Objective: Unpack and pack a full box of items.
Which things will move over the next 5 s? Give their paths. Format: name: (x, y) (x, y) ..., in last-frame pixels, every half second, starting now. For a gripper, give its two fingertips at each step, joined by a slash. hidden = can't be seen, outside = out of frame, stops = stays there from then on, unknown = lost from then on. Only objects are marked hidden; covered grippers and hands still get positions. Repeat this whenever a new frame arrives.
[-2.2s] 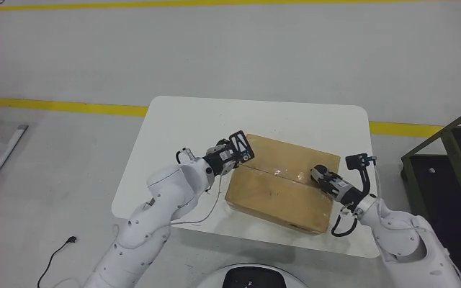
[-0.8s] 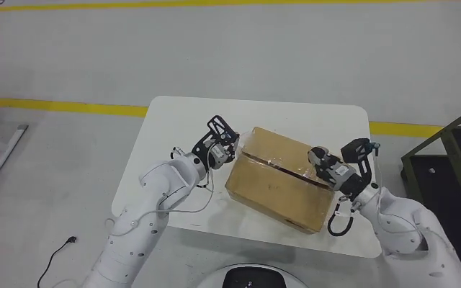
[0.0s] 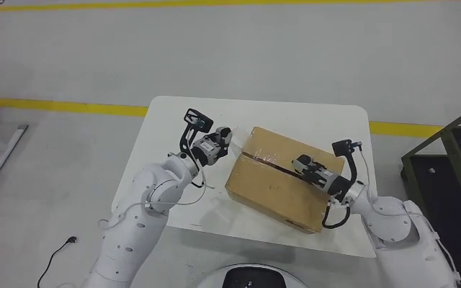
robot's left gripper: (232, 132)/(232, 133) (233, 135)/(233, 135) (233, 135)/(233, 135) (233, 135)/(233, 135) (233, 135)/(233, 135) (233, 135)/(233, 135) (233, 135)/(233, 135) (231, 134)/(235, 136) (213, 127)/(247, 149) (213, 127)/(247, 150) (225, 133)/(255, 168)
robot's right gripper: (290, 162)/(296, 161) (281, 157)/(301, 151) (281, 153)/(300, 154) (276, 143)/(284, 156) (269, 143)/(277, 158) (261, 144)/(268, 155) (265, 149)/(265, 149) (275, 146)/(276, 146) (279, 161)/(280, 161) (280, 162)/(280, 162) (292, 153)/(292, 152)

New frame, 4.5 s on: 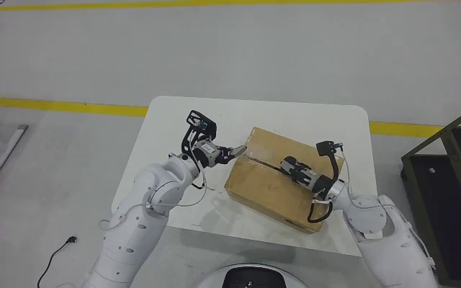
robot's left gripper: (213, 127)/(247, 150) (225, 133)/(255, 168) (229, 137)/(258, 171) (212, 137)/(244, 166) (212, 137)/(244, 166) (212, 137)/(244, 166) (212, 137)/(244, 166) (212, 137)/(244, 166) (212, 137)/(244, 166) (214, 148)/(245, 176) (215, 151)/(245, 176)
robot's right gripper: (280, 162)/(280, 162) (292, 153)/(292, 152) (289, 154)/(291, 154) (273, 151)/(281, 155) (263, 150)/(271, 155) (260, 141)/(266, 147) (273, 145)/(281, 155) (259, 143)/(264, 151) (258, 133)/(258, 133) (249, 137)/(249, 137) (244, 137)/(244, 137)

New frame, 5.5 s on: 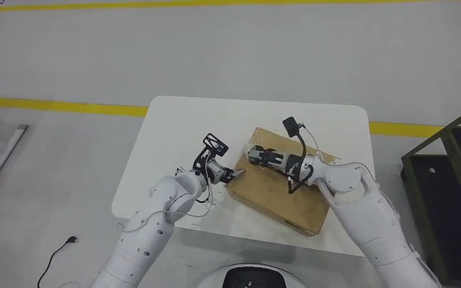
robot's right gripper: (247, 153)/(248, 153) (268, 167)/(268, 168) (273, 166)/(273, 166) (272, 171)/(272, 171) (269, 164)/(277, 170) (279, 165)/(290, 173) (295, 155)/(295, 155) (268, 164)/(268, 164) (273, 157)/(273, 158) (342, 153)/(342, 154) (347, 186)/(347, 187)

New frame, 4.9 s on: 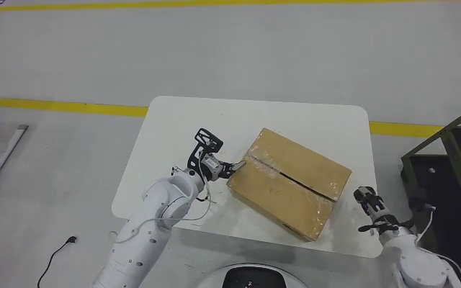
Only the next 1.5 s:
brown cardboard box: (289, 184) (264, 176) (254, 174) (252, 174)
robot's left gripper: (213, 140)/(246, 165) (213, 140)/(246, 165) (208, 136)/(243, 161) (160, 135)/(203, 151)
robot's right gripper: (359, 186)/(359, 186) (312, 172)/(313, 172) (315, 150)/(316, 150) (353, 144)/(354, 144)

